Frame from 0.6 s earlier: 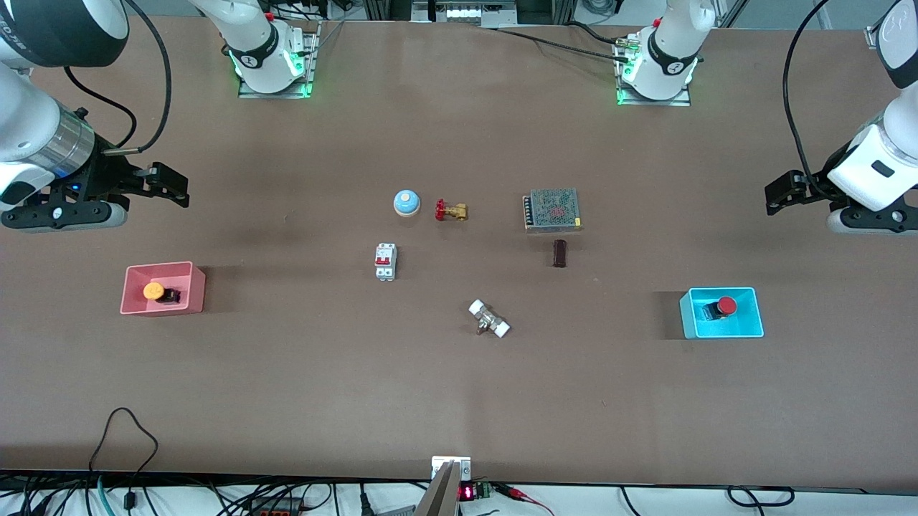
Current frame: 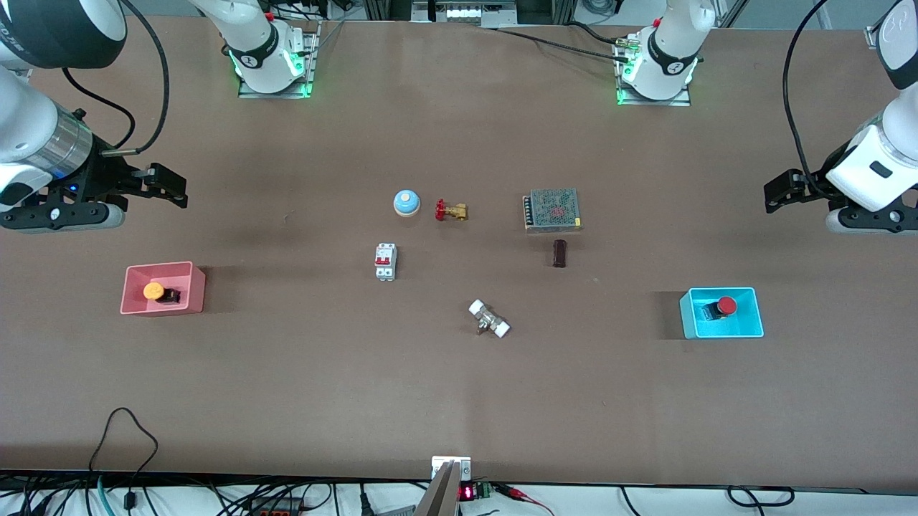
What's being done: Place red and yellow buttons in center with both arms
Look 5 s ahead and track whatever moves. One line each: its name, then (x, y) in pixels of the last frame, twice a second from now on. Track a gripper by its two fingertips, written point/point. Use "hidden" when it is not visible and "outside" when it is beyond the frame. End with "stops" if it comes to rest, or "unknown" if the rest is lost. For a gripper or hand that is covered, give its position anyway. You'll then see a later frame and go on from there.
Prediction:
red push button: (721, 307) (721, 307) (721, 307) (721, 307) (721, 307) (721, 307) (721, 307) (733, 304) (737, 297) (665, 294) (590, 299)
robot's left gripper: (769, 208)/(827, 209) (765, 211)/(823, 212) (762, 249)/(819, 251) (734, 292)/(781, 293) (713, 309)/(755, 310) (706, 313)/(742, 315) (712, 314)/(727, 315) (718, 317)/(734, 318) (742, 303)/(760, 304) (651, 296)/(668, 297) (568, 309)/(583, 308)
robot's right gripper: (128, 207)/(183, 203) (136, 210)/(188, 207) (121, 243)/(171, 238) (112, 279)/(158, 271) (123, 289)/(165, 280) (134, 293)/(175, 283) (138, 299)/(178, 289) (139, 298)/(176, 289) (152, 297)/(170, 293) (153, 298)/(169, 294) (137, 274)/(154, 269)

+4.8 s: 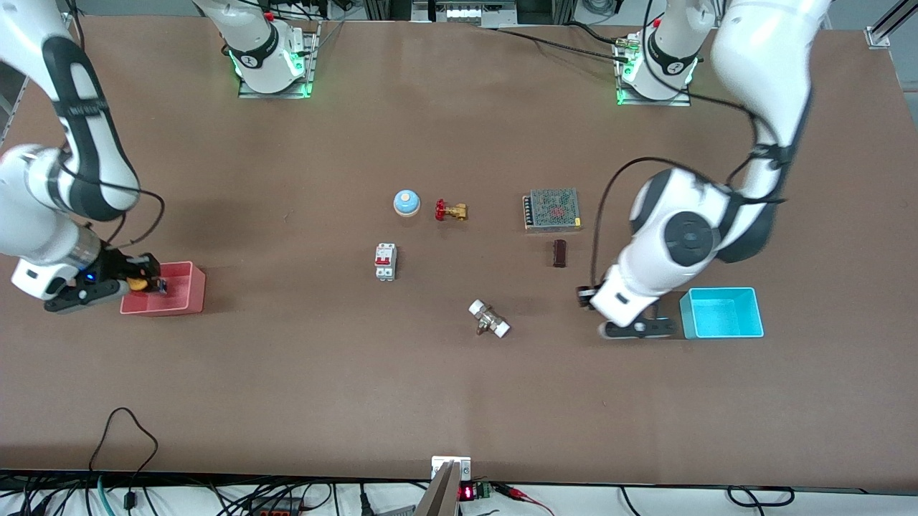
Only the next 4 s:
yellow push button: (145, 285) (202, 277) (259, 268) (308, 261) (312, 265) stops
red push button: (594, 298) (582, 302) (571, 305) (561, 308) stops
robot's left gripper: (589, 305)/(605, 304) (558, 312)/(573, 312) (551, 315)/(575, 315) (555, 320)/(595, 319) (614, 288)/(662, 288) (677, 229)/(732, 235) (741, 157)/(798, 164) (753, 176)/(810, 185) (761, 203)/(821, 211)
robot's right gripper: (139, 288)/(156, 283) (190, 259)/(208, 256) (271, 258)/(288, 255) (303, 269)/(319, 267) (304, 269)/(320, 268) (306, 271)/(323, 269) (287, 277)/(323, 274) (187, 251)/(237, 252) (118, 207)/(172, 209)

